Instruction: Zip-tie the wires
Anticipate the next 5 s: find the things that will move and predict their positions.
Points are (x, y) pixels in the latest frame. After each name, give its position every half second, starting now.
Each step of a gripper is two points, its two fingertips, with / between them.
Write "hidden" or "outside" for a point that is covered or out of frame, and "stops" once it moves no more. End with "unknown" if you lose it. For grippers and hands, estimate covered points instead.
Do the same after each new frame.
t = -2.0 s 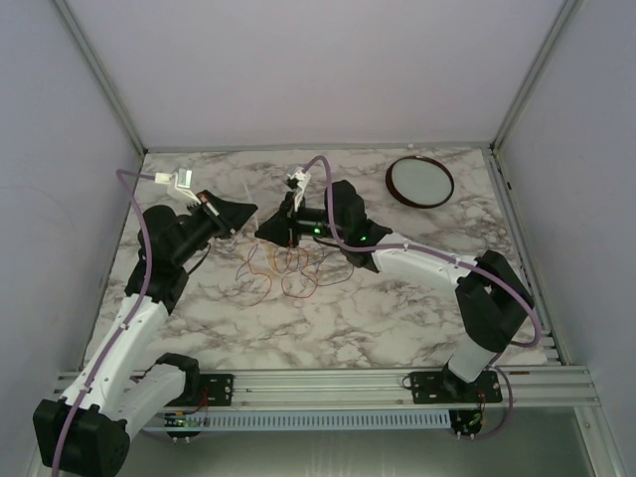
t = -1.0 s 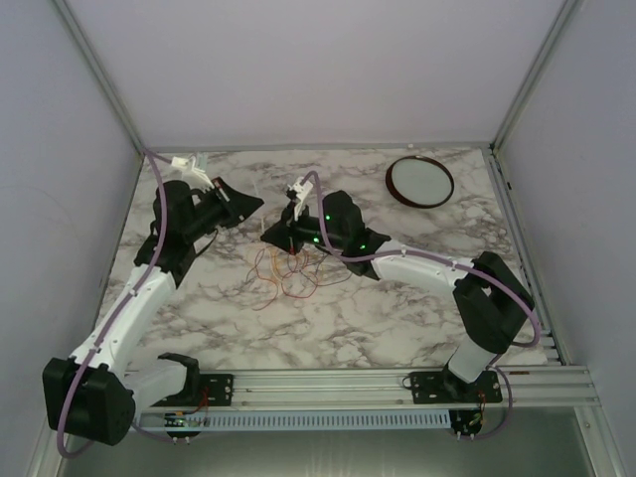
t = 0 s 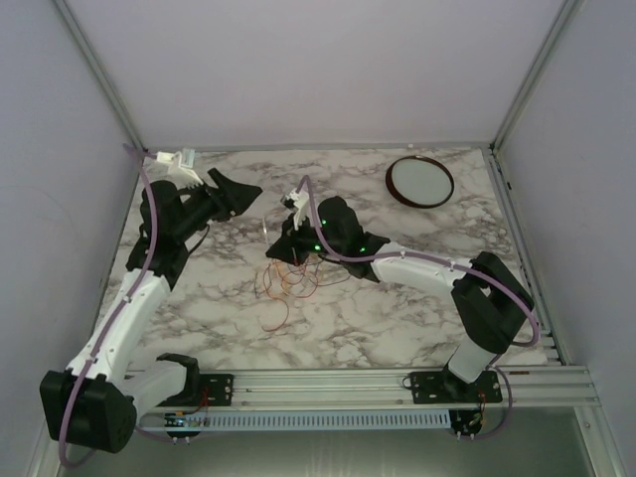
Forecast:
bundle of thin colored wires: (293, 279) (293, 278) (293, 278) (294, 273) (294, 275) (293, 275) (281, 265) (269, 254) stops
white zip tie: (265, 234) (267, 233) (269, 232) (272, 215) (274, 210) (271, 209) (243, 204) (214, 199) (216, 199) (218, 197) (216, 204)
robot's left gripper: (245, 192)/(259, 187) (255, 228)/(265, 223) (277, 228)/(278, 228) (279, 209)/(279, 209) (281, 186)/(282, 186) (278, 185)/(278, 185) (227, 175)/(227, 175) (207, 159)/(208, 159) (211, 160)/(211, 160) (214, 157)/(214, 157) (206, 148)/(207, 148)
robot's right gripper: (267, 252)/(267, 252) (268, 250)/(269, 249) (267, 251)/(268, 251) (268, 242)/(269, 242) (267, 253)/(268, 253) (265, 260)/(269, 254) (290, 237)/(305, 218) (301, 262)/(316, 230) (269, 269)/(277, 235) (242, 273)/(245, 240) (256, 268)/(257, 266)

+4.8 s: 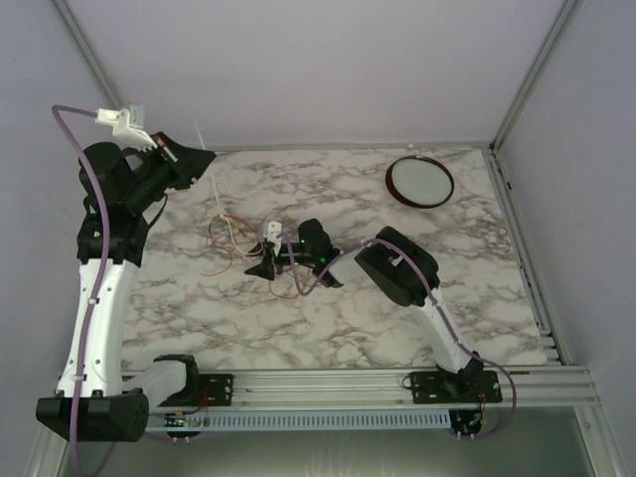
bundle of thin colored wires: (261, 251) (276, 258) (286, 259) (288, 256) (292, 255) stops
white zip tie: (216, 193) (217, 224) (221, 246) (228, 250) stops
robot's left gripper: (212, 152)/(212, 152) (206, 174)/(206, 174) (210, 220)/(210, 220) (219, 229)/(220, 229) (220, 225)/(222, 223) (203, 226)/(228, 210) (181, 231)/(206, 218) (157, 253)/(185, 234) (161, 258)/(193, 243) (183, 252)/(216, 246) (185, 239)/(218, 234)
robot's right gripper: (244, 271)/(245, 257) (278, 244)/(278, 244) (301, 232)/(301, 232) (301, 238)/(310, 231) (314, 247)/(336, 225) (381, 218)/(414, 209) (422, 238)/(457, 239) (436, 240)/(471, 242) (442, 232)/(478, 236) stops

